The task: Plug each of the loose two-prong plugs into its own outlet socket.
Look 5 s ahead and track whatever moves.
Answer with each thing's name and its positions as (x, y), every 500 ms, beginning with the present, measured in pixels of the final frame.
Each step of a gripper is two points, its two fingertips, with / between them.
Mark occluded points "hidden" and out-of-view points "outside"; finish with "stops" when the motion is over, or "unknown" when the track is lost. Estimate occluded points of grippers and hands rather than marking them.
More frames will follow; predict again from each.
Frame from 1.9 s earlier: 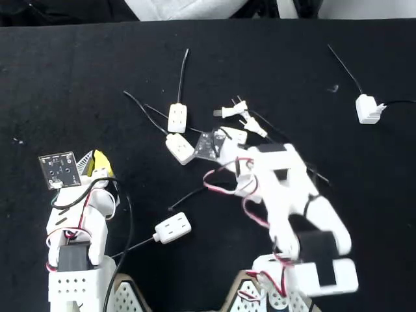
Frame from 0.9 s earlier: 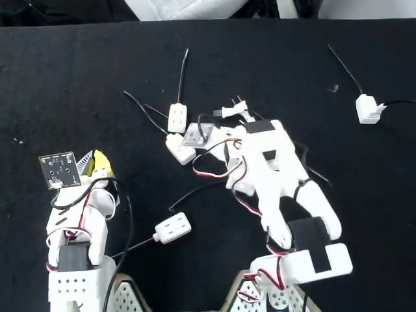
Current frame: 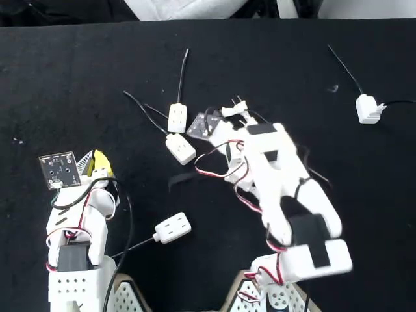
white two-prong plug with black cord: (246, 183) (237, 173) (252, 179) (254, 172) (253, 176) (249, 181) (244, 186) (238, 190) (234, 192) (227, 197) (224, 201)
right gripper: (234, 178)/(238, 174) (232, 156)/(237, 154) (250, 162)/(255, 161) (254, 157)/(259, 157) (252, 169)/(258, 163) (249, 177)/(255, 168) (245, 183)/(249, 171) (241, 189)/(244, 175) (239, 190)/(240, 177) (234, 194)/(234, 184) (232, 202)/(234, 191)

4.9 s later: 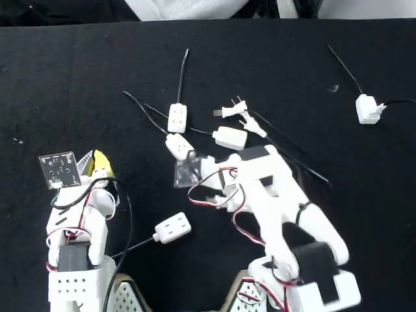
white two-prong plug with black cord: (224, 201) hidden hidden (224, 210) (226, 215) (225, 215) (224, 209) (224, 209) (215, 184) hidden hidden
left gripper: (92, 151)/(96, 150) (92, 151)/(96, 150) (92, 151)/(96, 150) (92, 151)/(96, 150) (92, 151)/(96, 150) (92, 151)/(96, 150) (92, 151)/(96, 150) (92, 151)/(96, 150) (92, 151)/(96, 150) (98, 152)/(102, 152) (114, 151)/(118, 152)
right gripper: (232, 200)/(233, 190) (233, 209)/(234, 198) (233, 215)/(235, 203) (232, 212)/(233, 202) (231, 216)/(233, 208) (230, 219)/(231, 208) (228, 214)/(230, 205) (228, 213)/(229, 205) (218, 189)/(221, 182) (201, 180)/(205, 173) (186, 181)/(190, 175)

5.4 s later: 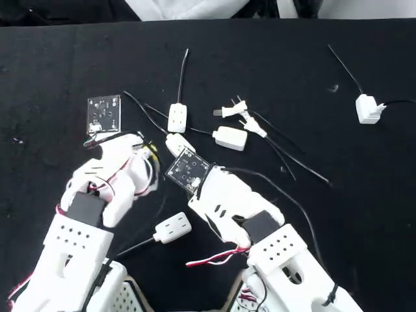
white two-prong plug with black cord: hidden hidden hidden hidden (182, 179) (181, 180) (181, 180) (181, 180) (180, 174) (181, 167) (184, 166)
left gripper: (148, 144)/(152, 145) (172, 149)/(177, 150) (172, 155)/(176, 157) (168, 159)/(172, 161) (162, 162)/(167, 163) (161, 164)/(166, 165) (161, 166)/(165, 168) (161, 168)/(165, 169) (161, 169)/(165, 171) (153, 166)/(157, 167) (134, 151)/(138, 153)

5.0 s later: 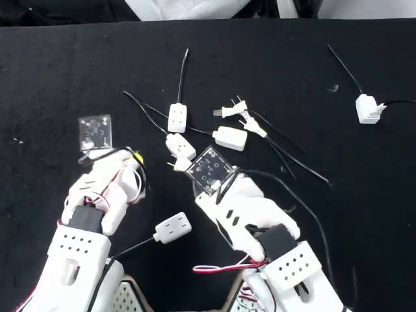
white two-prong plug with black cord: (184, 166) (189, 184) hidden hidden hidden hidden (166, 173) hidden hidden hidden hidden
left gripper: (134, 151)/(138, 153) (109, 143)/(114, 143) (92, 143)/(97, 143) (75, 144)/(80, 142) (79, 144)/(84, 143) (97, 145)/(102, 144) (111, 146)/(115, 146) (106, 150)/(111, 149) (103, 153)/(107, 152) stops
right gripper: (187, 173)/(191, 166) (191, 190)/(196, 183) (191, 189)/(195, 182) (190, 188)/(193, 181) (185, 185)/(188, 178) (176, 181)/(180, 175) (174, 180)/(178, 174) (196, 193)/(200, 186) (213, 203)/(218, 197) (213, 210)/(217, 203) (218, 204)/(222, 197)

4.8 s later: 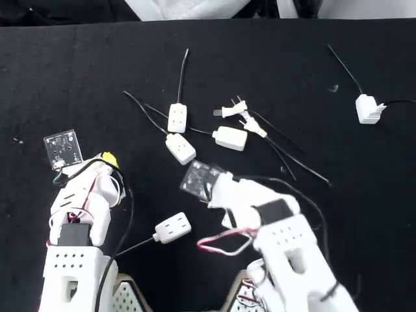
left gripper: (103, 153)/(107, 152) (103, 153)/(107, 152) (103, 153)/(107, 152) (101, 150)/(106, 150) (99, 148)/(104, 147) (101, 146)/(106, 144) (115, 142)/(120, 141) (126, 140)/(131, 140) (133, 140)/(138, 141) (140, 140)/(144, 141) (139, 143)/(144, 143)
right gripper: (216, 203)/(220, 196) (220, 206)/(224, 199) (220, 205)/(224, 198) (202, 190)/(206, 183) (184, 175)/(188, 169) (169, 164)/(173, 157) stops

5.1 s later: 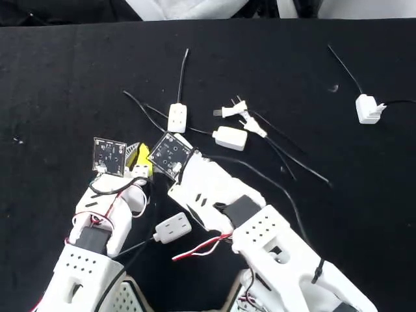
left gripper: (139, 143)/(144, 144) (139, 145)/(144, 146) (143, 151)/(148, 152) (140, 155)/(145, 156) (111, 151)/(115, 151) (86, 151)/(91, 150) (81, 165)/(86, 164) (79, 170)/(84, 170) stops
right gripper: (167, 162)/(172, 156) (168, 163)/(172, 157) (170, 168)/(175, 161) (172, 171)/(177, 165) (173, 170)/(178, 163) (174, 173)/(177, 166) (170, 195)/(171, 187) (170, 205)/(169, 198) (167, 208)/(165, 201) (161, 211)/(158, 203) (161, 211)/(158, 203)

